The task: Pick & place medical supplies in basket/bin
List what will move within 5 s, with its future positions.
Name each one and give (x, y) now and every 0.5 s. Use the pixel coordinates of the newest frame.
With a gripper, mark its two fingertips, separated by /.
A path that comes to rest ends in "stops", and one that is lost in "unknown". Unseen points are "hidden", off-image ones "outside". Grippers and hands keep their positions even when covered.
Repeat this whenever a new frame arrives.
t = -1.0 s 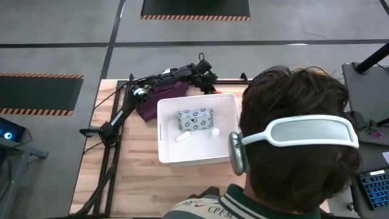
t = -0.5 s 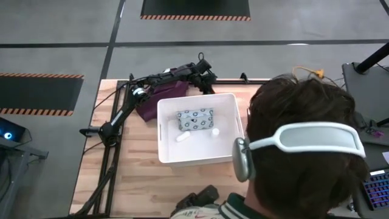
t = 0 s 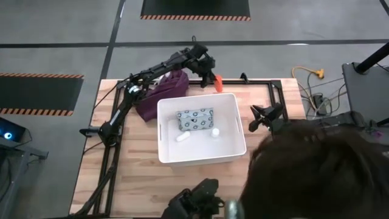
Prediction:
orange cloth-like bandage: (218, 84) (219, 81) (217, 76) (210, 65) (198, 80) (190, 118) (197, 136) (199, 140) (198, 139) stops
robot's left gripper: (216, 78)/(216, 78) (215, 73)/(215, 73) (214, 66)/(214, 66) (207, 53)/(207, 53) (196, 62)/(196, 62) (190, 106)/(190, 106) (197, 125)/(195, 127) (204, 106)/(203, 110) (171, 106)/(171, 106) (150, 111)/(150, 112) (152, 118)/(152, 118)
robot's right gripper: (251, 107)/(252, 106) (251, 107)/(252, 106) (251, 107)/(252, 106) (251, 107)/(252, 106) (251, 108)/(253, 107) (251, 108)/(253, 107) (251, 108)/(253, 107) (250, 108)/(252, 107) (244, 116)/(245, 114) (251, 118)/(251, 116) (250, 125)/(250, 123)

